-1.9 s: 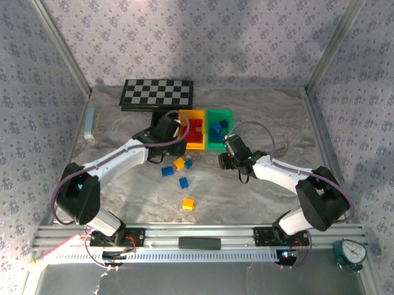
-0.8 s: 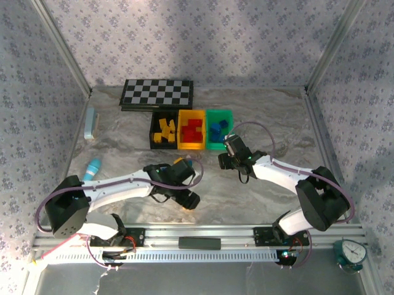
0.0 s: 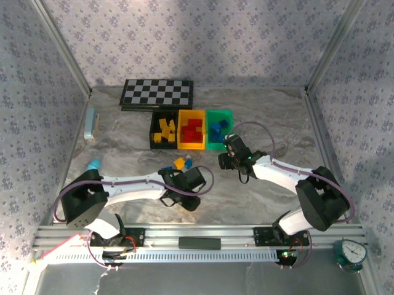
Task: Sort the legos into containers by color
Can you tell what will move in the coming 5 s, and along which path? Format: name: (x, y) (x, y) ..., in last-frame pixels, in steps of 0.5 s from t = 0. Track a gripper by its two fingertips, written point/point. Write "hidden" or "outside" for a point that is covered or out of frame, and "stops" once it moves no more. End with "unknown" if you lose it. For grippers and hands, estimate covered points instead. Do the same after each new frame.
small blue lego brick: (188, 163) (188, 163) (188, 163) (188, 163) (188, 163) hidden hidden hidden hidden hidden (215, 125)
robot's left gripper: (187, 199)/(194, 204) (167, 156)/(176, 158) (154, 122)/(162, 121) (158, 133)/(176, 134) (151, 161)/(169, 163) (149, 168)/(168, 168) (148, 169)/(166, 169) (148, 169)/(166, 168) (147, 168)/(165, 167) (151, 177)/(167, 177) (150, 177)/(166, 176)
robot's right gripper: (223, 159)/(235, 157) (222, 160)/(235, 157) (222, 160)/(235, 157) (222, 160)/(234, 158) (199, 165)/(211, 161) (183, 161)/(194, 156) (180, 163)/(190, 159) (183, 167)/(190, 164) (193, 164)/(199, 162) (216, 137)/(226, 136) (206, 145)/(218, 143)

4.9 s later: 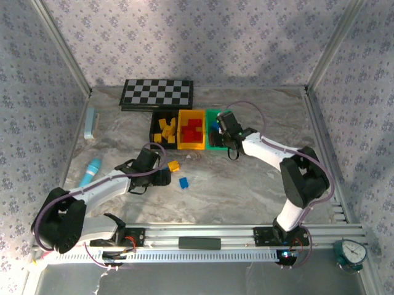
yellow lego brick: (174, 166) (174, 166) (174, 166) (174, 166) (174, 166) (174, 166) (175, 165) (180, 160) stops
blue square lego brick: (183, 183) (183, 183) hidden hidden hidden hidden hidden hidden hidden (221, 132) (221, 132)
robot's left gripper: (150, 178)/(167, 178) (151, 174)/(167, 173) (145, 171)/(161, 169) (145, 172)/(160, 169) (153, 173)/(168, 172) (155, 173)/(169, 172) (157, 170)/(170, 170) (163, 166)/(176, 166) (166, 168)/(171, 168) (165, 164)/(170, 164) (175, 149)/(179, 149)
robot's right gripper: (212, 139)/(223, 138) (186, 181)/(197, 176) (182, 188)/(194, 183) (184, 184)/(190, 181) (208, 158)/(216, 157) (214, 132)/(222, 132) (213, 136)/(225, 136) (213, 138)/(225, 137) (214, 139)/(226, 138) (218, 145)/(230, 144) (229, 151)/(242, 150)

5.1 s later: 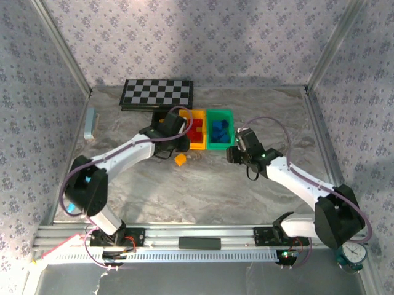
robot's left gripper: (182, 144)/(186, 145) (205, 130)/(209, 131) (218, 122)/(223, 122) (224, 118)/(228, 118) (222, 119)/(231, 120) (221, 117)/(234, 119) (199, 128)/(212, 131) (159, 145)/(172, 146) (135, 154)/(148, 151) (131, 159)/(143, 155) (131, 159)/(143, 155)
robot's right gripper: (230, 153)/(243, 152) (235, 162)/(248, 161) (241, 169)/(255, 169) (245, 172)/(259, 173) (246, 172)/(260, 173) (247, 171)/(261, 172) (249, 170)/(263, 172) (248, 173)/(263, 174) (229, 166)/(243, 165) (189, 163)/(202, 159) (172, 159)/(185, 155)

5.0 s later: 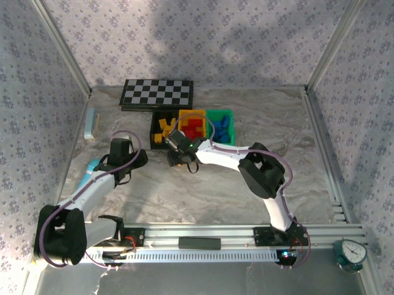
yellow lego brick: (180, 160) hidden hidden (174, 157) (174, 157) hidden hidden hidden hidden hidden (160, 127)
robot's left gripper: (131, 159)/(143, 155) (132, 160)/(144, 156) (133, 161)/(144, 157) (134, 161)/(145, 157) (134, 161)/(146, 157) (135, 160)/(146, 156) (136, 166)/(147, 161) stops
robot's right gripper: (172, 159)/(185, 155) (173, 162)/(183, 159) (174, 162)/(181, 160) (166, 152)/(173, 149) (161, 125)/(168, 123) (168, 161)/(179, 156) (166, 156)/(178, 151) (167, 158)/(178, 153) (167, 156)/(175, 152) (160, 117)/(172, 114) (171, 137)/(183, 132)

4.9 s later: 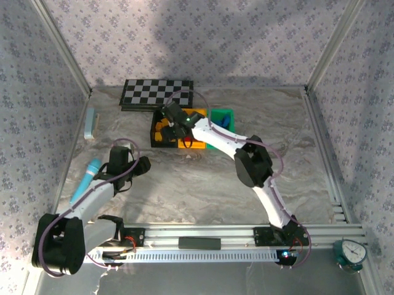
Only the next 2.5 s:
robot's left gripper: (136, 166)/(147, 162) (123, 159)/(138, 152) (101, 154)/(123, 144) (101, 152)/(122, 146) (109, 144)/(130, 141) (109, 143)/(130, 140)
robot's right gripper: (167, 135)/(179, 130) (209, 140)/(223, 135) (268, 138)/(290, 142) (269, 139)/(291, 143) (262, 139)/(283, 139) (261, 140)/(282, 140)

